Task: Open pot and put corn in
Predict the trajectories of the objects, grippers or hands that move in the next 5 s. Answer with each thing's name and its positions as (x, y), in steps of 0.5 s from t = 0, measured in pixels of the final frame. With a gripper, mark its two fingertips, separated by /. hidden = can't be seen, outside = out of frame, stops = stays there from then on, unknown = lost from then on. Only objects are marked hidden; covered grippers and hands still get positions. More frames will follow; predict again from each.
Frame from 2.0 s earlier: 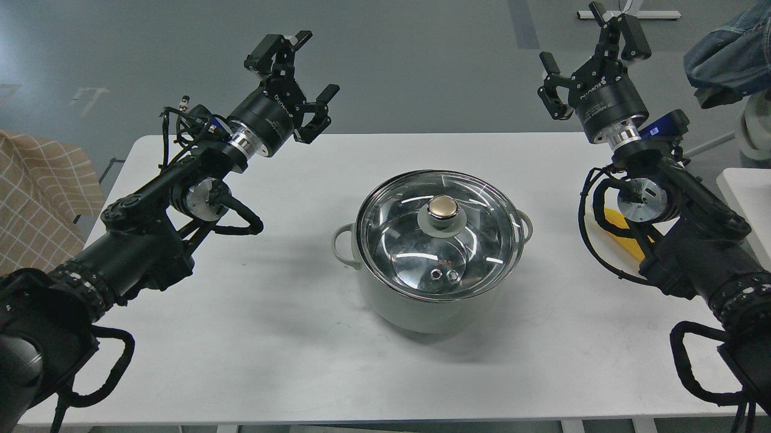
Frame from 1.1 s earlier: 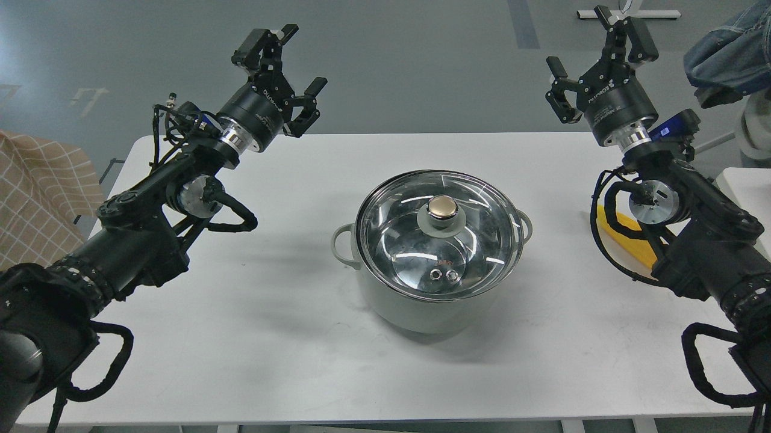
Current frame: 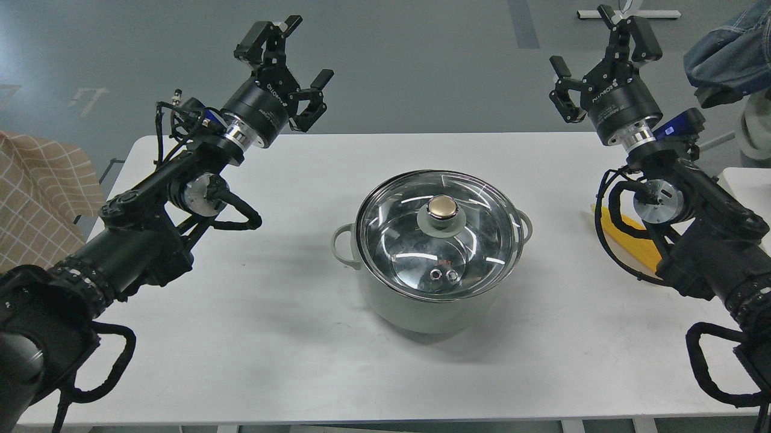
glass pot lid: (438, 235) (438, 235) (438, 235) (438, 235) (439, 234) (436, 217) (374, 120) (234, 193) (222, 223) (211, 252) (205, 264)
robot's left gripper: (296, 22)/(328, 71) outside (477, 180)/(453, 127) (473, 227)/(451, 182) (464, 222)/(452, 204) (460, 198)/(460, 198) (356, 83)/(356, 83) (234, 169)/(234, 169) (211, 221)/(211, 221) (214, 233)/(207, 230) (215, 249)/(195, 240)
robot's right gripper: (599, 11)/(555, 58) (625, 16)/(583, 64) (644, 22)/(602, 69) (642, 25)/(601, 72) (638, 32)/(598, 79) (635, 35)/(594, 81) (639, 33)/(598, 79) (638, 41)/(599, 87) (634, 48)/(596, 94) stops

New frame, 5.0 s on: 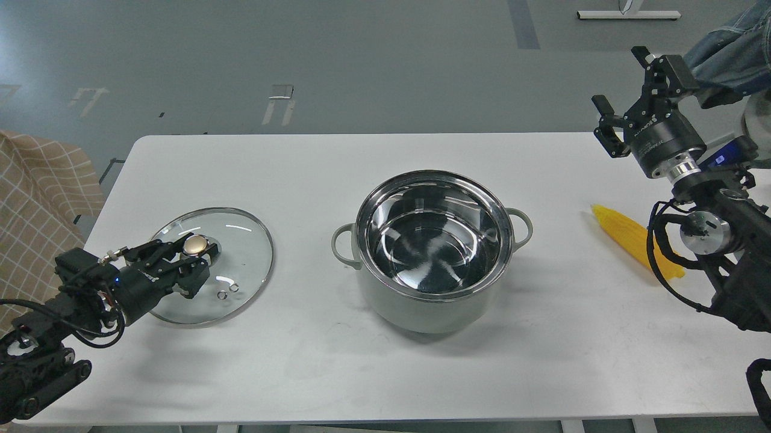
yellow corn cob: (638, 242) (638, 242) (638, 242) (638, 242) (638, 242) (638, 242) (629, 237) (569, 120) (504, 158) (466, 205) (435, 247)
robot's left gripper: (216, 249)/(194, 240) (218, 253)/(182, 238) (177, 77)/(152, 92) outside outside outside outside outside outside stops
robot's right gripper: (632, 52)/(594, 97) (632, 52)/(594, 97) (634, 47)/(604, 94) (628, 122)/(661, 135) (650, 227)/(694, 210) (627, 255)/(653, 242) (624, 248)/(625, 247) (562, 135)/(564, 133) (447, 205)/(450, 200) (439, 249)/(449, 227) (433, 258)/(452, 218)

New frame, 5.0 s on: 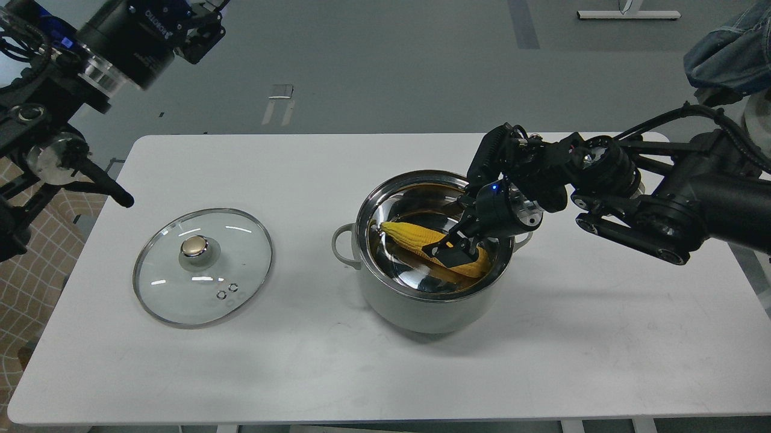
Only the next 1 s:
robot's left gripper: outside outside (271, 15)/(297, 66)
robot's right gripper: (433, 258)/(451, 218) (434, 46)/(473, 39) (517, 9)/(505, 59)

